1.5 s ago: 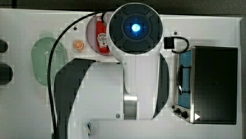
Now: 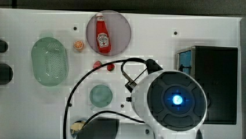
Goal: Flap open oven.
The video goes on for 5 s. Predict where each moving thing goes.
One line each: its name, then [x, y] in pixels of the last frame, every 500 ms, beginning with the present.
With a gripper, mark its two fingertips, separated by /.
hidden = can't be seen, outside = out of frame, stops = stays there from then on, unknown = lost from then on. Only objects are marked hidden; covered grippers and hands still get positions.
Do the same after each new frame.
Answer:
blue oven door with black handle: [184, 79] [184, 79] [184, 79] [184, 79] [184, 79] [184, 79] [184, 79] [181, 79] [172, 79] [165, 78] [163, 78]
gripper: [145, 102]/[138, 95] [165, 88]/[158, 84] [181, 92]/[174, 89] [190, 86]/[183, 85] [192, 86]/[186, 84] [190, 85]/[184, 83] [189, 84]/[182, 83] [182, 81]/[175, 81] [166, 78]/[161, 78] [153, 78]/[149, 79] [149, 80]/[144, 81]

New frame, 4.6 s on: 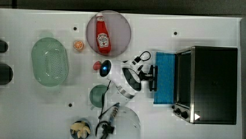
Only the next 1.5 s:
gripper: [152, 78]/[148, 79] [149, 80]/[145, 80] [147, 77]/[142, 77] [137, 63]/[131, 61]

